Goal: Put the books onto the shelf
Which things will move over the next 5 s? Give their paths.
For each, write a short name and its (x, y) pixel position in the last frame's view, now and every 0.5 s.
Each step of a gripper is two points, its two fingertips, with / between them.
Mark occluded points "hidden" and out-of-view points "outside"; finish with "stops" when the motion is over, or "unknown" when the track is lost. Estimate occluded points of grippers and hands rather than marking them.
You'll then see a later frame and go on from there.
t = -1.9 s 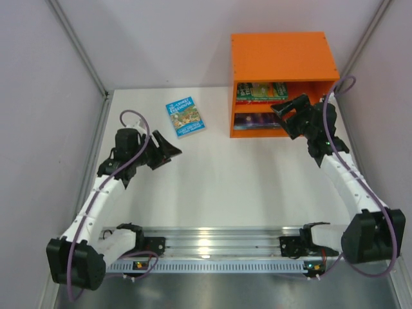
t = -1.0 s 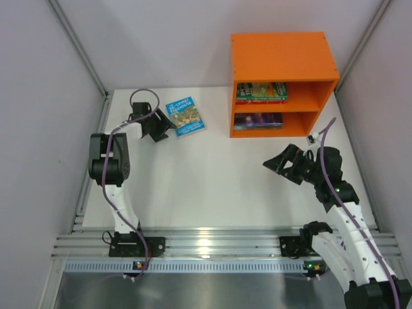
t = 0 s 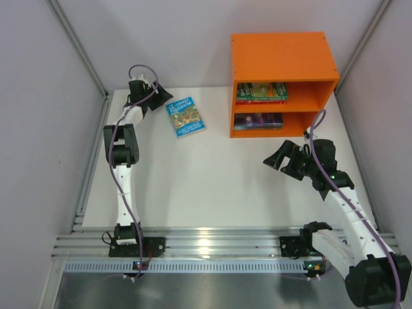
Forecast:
blue paperback book: (185, 117) (191, 123) (196, 129) (200, 137) (201, 147) (205, 157) (211, 167) (218, 179) (219, 184) (220, 186) (221, 187)
robot's left gripper: (163, 102)/(172, 96) (171, 123)/(177, 118) (173, 132)/(181, 126) (176, 138)/(181, 135) (182, 146)/(183, 145) (188, 189)/(197, 187) (192, 159)/(204, 159) (197, 175)/(204, 174) (194, 184)/(204, 182) (204, 186)/(212, 185) (201, 193)/(210, 190)
robot's right gripper: (265, 161)/(281, 169) (266, 160)/(282, 167) (267, 166)/(281, 174) (267, 167)/(282, 175) (269, 169)/(283, 177) (268, 174)/(282, 183) (265, 184)/(274, 193) (246, 194)/(258, 201) (232, 184)/(244, 189) (227, 186)/(241, 188) (225, 185)/(237, 185)

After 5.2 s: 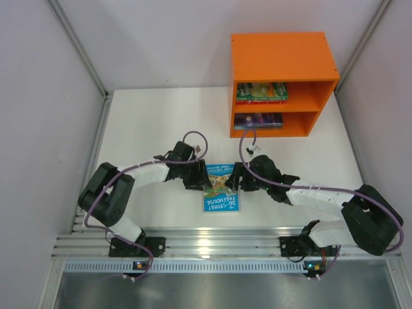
blue paperback book: (221, 187) (221, 187) (221, 187) (223, 184) (247, 147) (267, 123) (283, 106) (287, 97) (285, 89) (269, 85) (267, 88)
robot's left gripper: (203, 189)/(211, 187) (208, 187)/(208, 187) (208, 187)/(208, 187) (201, 187)/(207, 184) (191, 173)/(202, 169) (190, 177)/(201, 174) (189, 178)/(200, 175) (189, 179)/(200, 175) (190, 179)/(200, 176) (189, 185)/(199, 182) (189, 186)/(199, 184)
robot's right gripper: (226, 183)/(239, 183) (226, 187)/(242, 188) (228, 189)/(236, 191) (232, 187)/(234, 188) (254, 155)/(255, 157) (278, 127)/(278, 130) (287, 110)/(287, 113) (290, 101)/(290, 104) (285, 91)/(285, 94) (265, 84)/(266, 91) (259, 93)/(261, 101)

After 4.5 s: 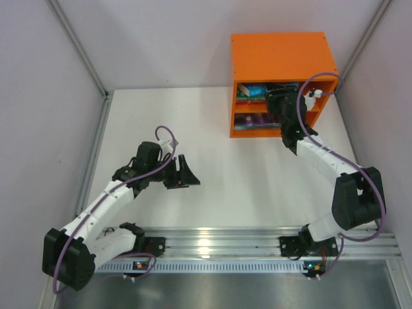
robot's right gripper: (265, 83)/(265, 91) (259, 93)/(261, 101) (258, 97)/(259, 101) (257, 93)/(258, 97) (252, 91)/(253, 95) (252, 90)/(252, 95) (249, 91)/(250, 98) (249, 92)/(250, 97) (259, 101)/(259, 101) stops

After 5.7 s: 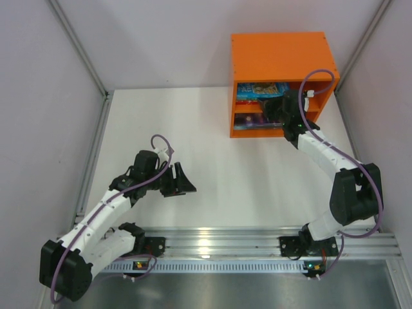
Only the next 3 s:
robot's left gripper: (186, 192)/(195, 189) (186, 192)/(195, 189) (186, 192)/(195, 189) (186, 192)/(195, 189) (185, 182)/(195, 180) (170, 144)/(187, 145) (168, 143)/(184, 145)
robot's right gripper: (259, 99)/(259, 100) (258, 96)/(258, 97) (257, 97)/(257, 97) (257, 95)/(258, 96) (264, 109)/(264, 110) (284, 135)/(305, 145) (287, 142)/(310, 149)

